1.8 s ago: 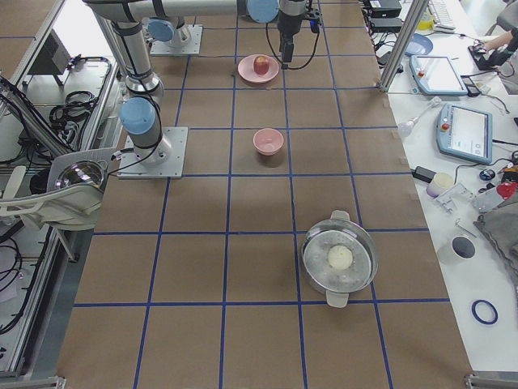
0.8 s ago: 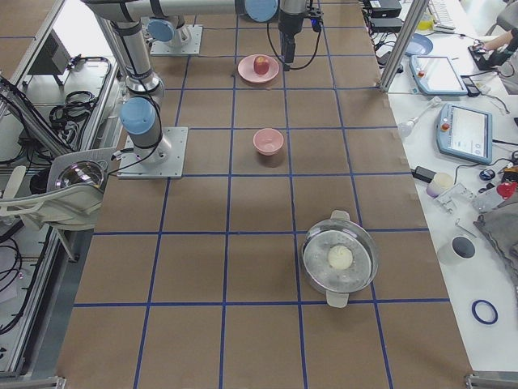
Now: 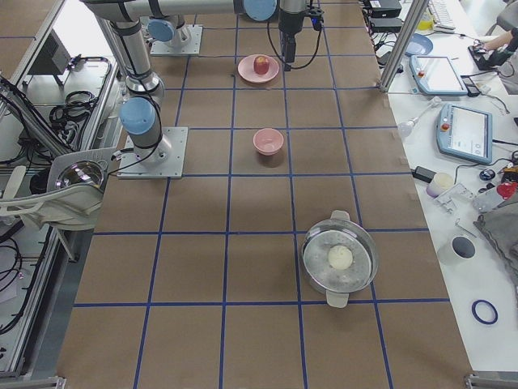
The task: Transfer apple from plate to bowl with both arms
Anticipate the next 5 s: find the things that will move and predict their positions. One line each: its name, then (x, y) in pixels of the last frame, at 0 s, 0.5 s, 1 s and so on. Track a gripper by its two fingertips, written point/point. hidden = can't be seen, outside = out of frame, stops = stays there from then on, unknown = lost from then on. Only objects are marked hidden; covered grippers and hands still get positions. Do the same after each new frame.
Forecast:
red apple: (261, 66) (261, 66) (261, 66) (261, 66) (261, 66) (261, 66) (261, 66) (263, 65) (266, 63) (269, 62) (274, 54)
small pink bowl: (268, 142) (268, 142) (268, 142) (268, 142) (268, 142) (268, 142) (268, 142) (268, 142) (268, 142) (268, 142) (269, 122)
left gripper: outside outside outside outside outside outside outside (263, 63)/(264, 68) (265, 61)/(267, 67) (268, 59)/(269, 66) (273, 52)/(274, 58)
right gripper: (287, 71)/(287, 64) (282, 69)/(282, 62) (279, 72)/(279, 65) (279, 84)/(281, 77) (280, 96)/(283, 90) (278, 119)/(282, 113) (275, 144)/(280, 137) (273, 159)/(279, 153) (273, 158)/(278, 155) (273, 157)/(277, 156) (274, 137)/(278, 136)

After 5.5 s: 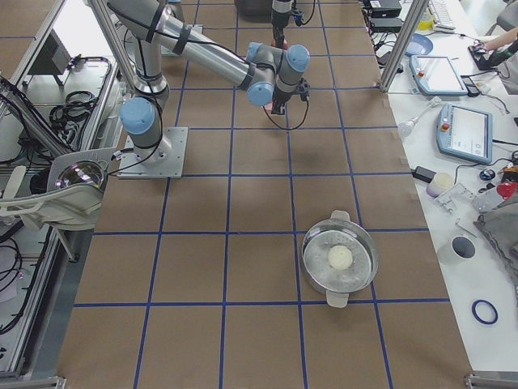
red apple: (279, 45) (278, 55) (276, 66) (274, 75) (272, 85) (270, 94) (270, 99) stops
left gripper: (278, 43)/(279, 49) (276, 53)/(278, 59) (274, 63)/(277, 70) (272, 73)/(276, 79) (270, 81)/(275, 88) (267, 90)/(274, 97) (267, 90)/(273, 96) (268, 79)/(273, 86) outside outside outside
right gripper: (276, 113)/(279, 113) (279, 114)/(283, 111) (282, 114)/(286, 110) (285, 112)/(289, 106) (287, 107)/(291, 101) (290, 102)/(294, 95) (292, 99)/(295, 92) (292, 99)/(295, 92) (290, 94)/(293, 86) (287, 84)/(289, 77) (283, 75)/(285, 68)

